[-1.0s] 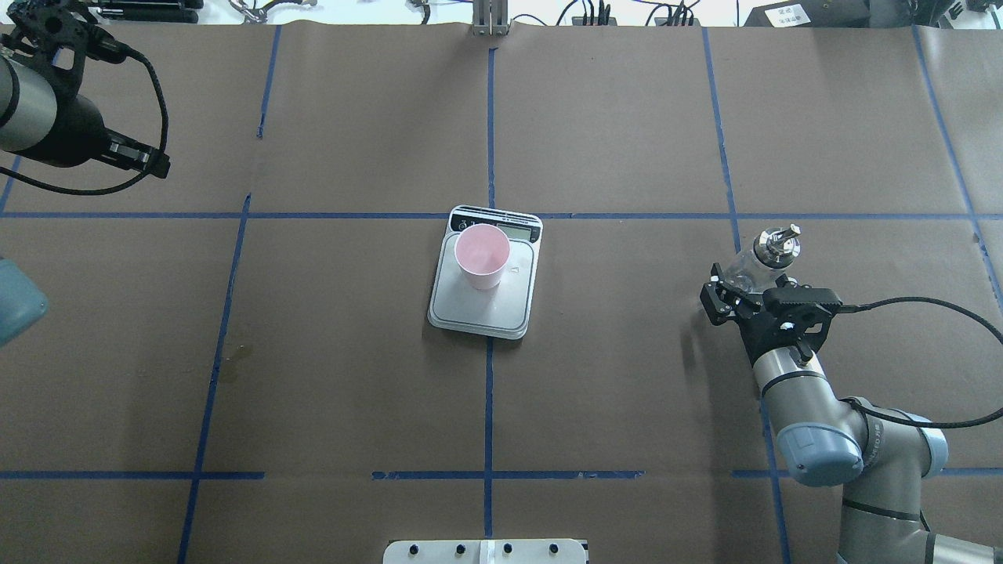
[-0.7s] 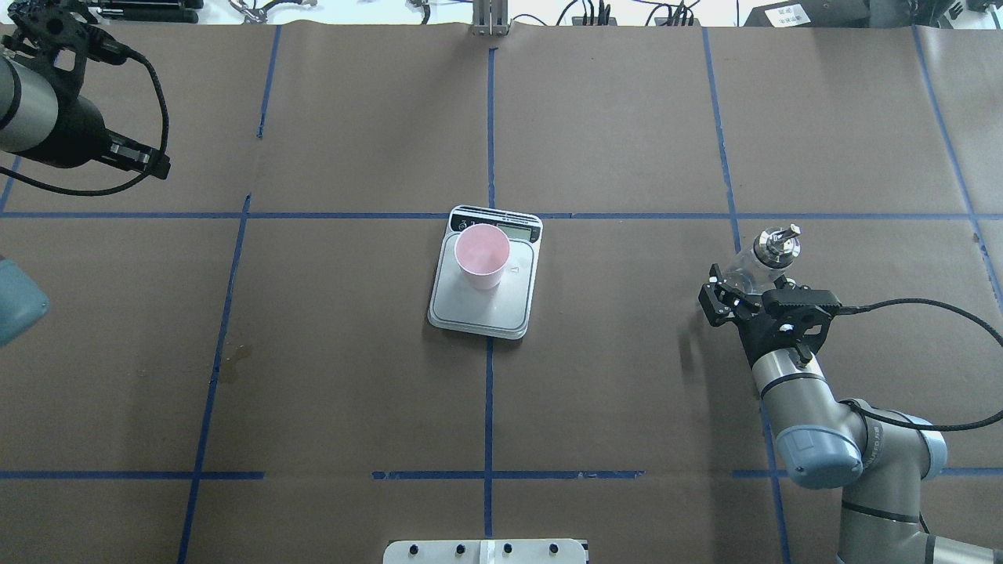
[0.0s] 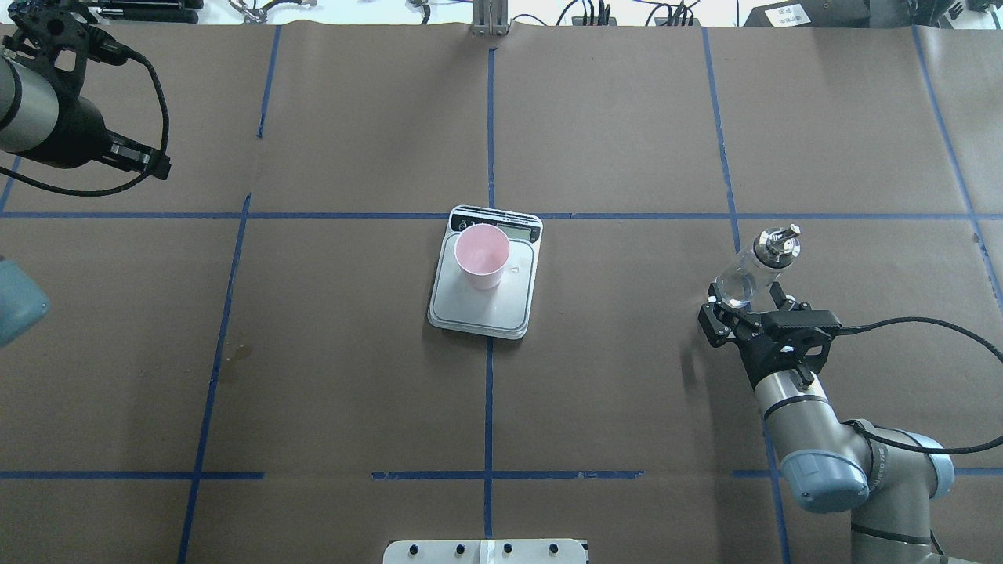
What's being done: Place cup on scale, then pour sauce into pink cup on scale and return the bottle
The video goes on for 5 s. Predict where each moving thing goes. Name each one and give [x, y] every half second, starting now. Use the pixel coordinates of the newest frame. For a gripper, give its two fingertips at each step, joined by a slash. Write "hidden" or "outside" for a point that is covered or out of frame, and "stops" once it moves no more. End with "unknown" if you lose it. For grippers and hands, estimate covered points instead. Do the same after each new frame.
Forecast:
robot's left gripper: [126, 157]/[163, 170] [125, 158]/[163, 171] [123, 160]/[161, 172] [97, 149]/[134, 162] [6, 124]/[42, 138] outside outside outside outside outside outside
robot's right gripper: [716, 292]/[773, 291] [724, 314]/[782, 310] [777, 348]/[836, 339] [826, 342]/[883, 330] [933, 276]/[989, 264] outside outside outside outside outside outside

